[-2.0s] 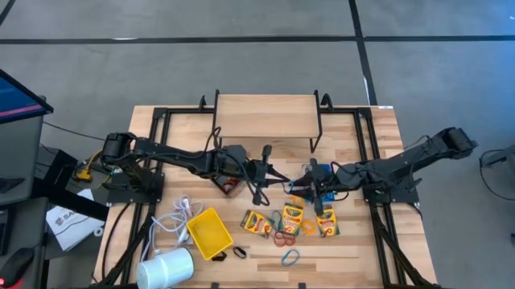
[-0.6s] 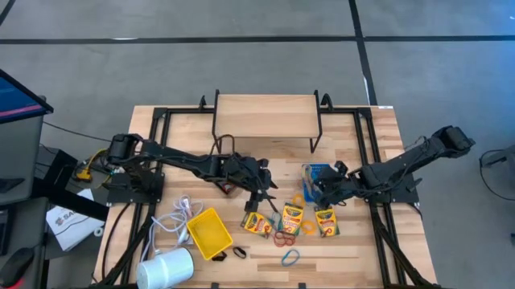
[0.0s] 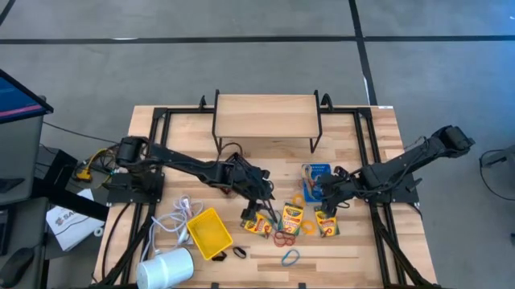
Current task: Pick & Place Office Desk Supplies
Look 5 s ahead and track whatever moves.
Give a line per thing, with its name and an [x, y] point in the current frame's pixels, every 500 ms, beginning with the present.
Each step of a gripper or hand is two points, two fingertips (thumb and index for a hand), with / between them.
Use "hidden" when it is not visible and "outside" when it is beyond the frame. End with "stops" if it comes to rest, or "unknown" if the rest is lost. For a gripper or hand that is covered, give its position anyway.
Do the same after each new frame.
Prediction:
blue rubber band: [276, 220] [276, 220] [276, 220] hidden hidden [277, 220] [277, 220] [277, 220] [276, 220] [278, 217] [292, 196]
robot's left gripper: [274, 200]/[271, 209] [274, 210]/[270, 219] [278, 216]/[273, 224] [277, 221]/[274, 225] [276, 211]/[276, 211] [278, 199]/[272, 206] [277, 203]/[273, 210] [278, 205]/[275, 211] [278, 208]/[275, 215] [273, 215]/[273, 216] [293, 182]/[293, 182]
robot's right gripper: [318, 198]/[321, 189] [311, 196]/[316, 185] [308, 194]/[312, 183] [306, 198]/[310, 187] [306, 198]/[310, 187] [306, 198]/[310, 188] [306, 198]/[310, 188] [306, 198]/[310, 188] [306, 198]/[309, 188] [306, 198]/[309, 188] [298, 192]/[301, 181]

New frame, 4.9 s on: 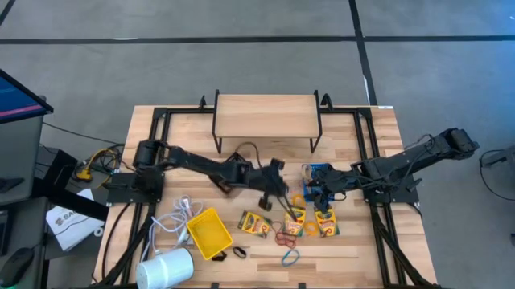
blue rubber band: [290, 201] [301, 179] [306, 171] [309, 176] [311, 179] [311, 179] hidden hidden hidden hidden hidden
robot's left gripper: [288, 188]/[288, 188] [297, 174]/[297, 174] [302, 181]/[302, 182] [288, 184]/[284, 195] [274, 199]/[270, 209] [280, 215]/[275, 224] [284, 226]/[280, 233] [284, 224]/[281, 231] [277, 227]/[274, 234] [276, 225]/[273, 232] [272, 233]/[271, 234]
robot's right gripper: [302, 195]/[306, 184] [292, 189]/[294, 178] [294, 184]/[294, 182] [311, 182]/[311, 182] [314, 192]/[317, 184] [302, 190]/[305, 178] [298, 180]/[302, 168] [298, 183]/[301, 172] [298, 191]/[301, 181] stops

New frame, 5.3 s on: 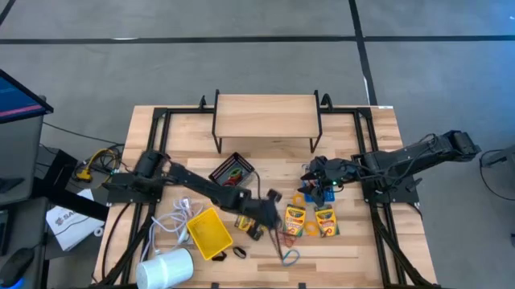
red rubber band: [279, 230] [282, 214] [283, 206] [281, 207] [280, 205] [281, 205] [282, 207] stops
robot's left gripper: [279, 220]/[279, 220] [285, 198]/[285, 198] [286, 198]/[286, 198] [287, 201]/[287, 201] [285, 198]/[285, 198] [285, 197]/[285, 197] [286, 196]/[286, 197] [286, 202]/[286, 203] stops
robot's right gripper: [297, 190]/[300, 179] [297, 196]/[299, 184] [294, 194]/[296, 182] [286, 200]/[287, 188] [284, 202]/[283, 190] [285, 205]/[284, 192] [285, 201]/[285, 188] [284, 202]/[284, 189] [285, 205]/[284, 192] [282, 206]/[281, 193] [275, 209]/[274, 196]

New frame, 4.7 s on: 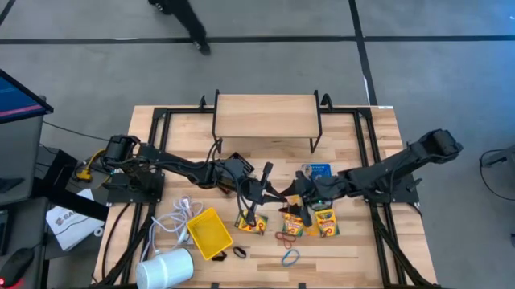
red rubber band: [285, 210] [285, 210] [286, 210] [286, 210] [287, 206] [295, 199] [305, 190] [311, 186] [314, 184] [316, 181] [318, 180]
person's hand: outside outside outside [494, 85]/[489, 95] [427, 172]/[430, 182] outside outside outside outside outside outside
robot's left gripper: [287, 201]/[287, 201] [287, 201]/[287, 201] [287, 201]/[287, 201] [287, 200]/[287, 200] [288, 196]/[288, 196] [288, 195]/[288, 197] [289, 192]/[286, 204] [284, 192]/[281, 203] [275, 196]/[273, 205] stops
robot's right gripper: [278, 209]/[277, 196] [275, 208]/[274, 198] [276, 206]/[276, 206] [277, 206]/[277, 206] [278, 202]/[278, 202] [293, 189]/[293, 189] [301, 182]/[301, 182] [316, 173]/[316, 173] [319, 170]/[319, 170] [322, 169]/[322, 169] [324, 168]/[324, 168]

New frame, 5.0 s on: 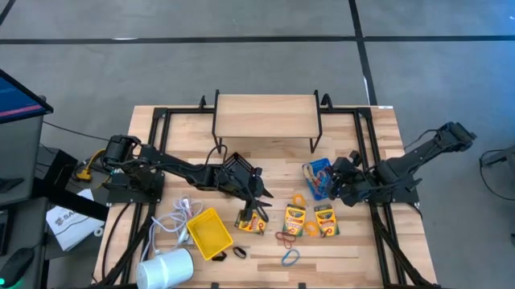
robot's left gripper: [273, 198]/[272, 206] [273, 199]/[272, 206] [273, 198]/[272, 205] [273, 198]/[272, 205] [273, 198]/[272, 205] [274, 198]/[272, 205] [277, 201]/[275, 208] [276, 218]/[274, 225] [274, 223]/[273, 231] [278, 230]/[277, 237] [276, 231]/[275, 238]
robot's right gripper: [324, 168]/[324, 168] [318, 181]/[318, 181] [311, 186]/[311, 186] [311, 186]/[311, 186] [315, 173]/[315, 173] [319, 172]/[321, 169] [317, 175]/[322, 167] [308, 177]/[312, 168] stops

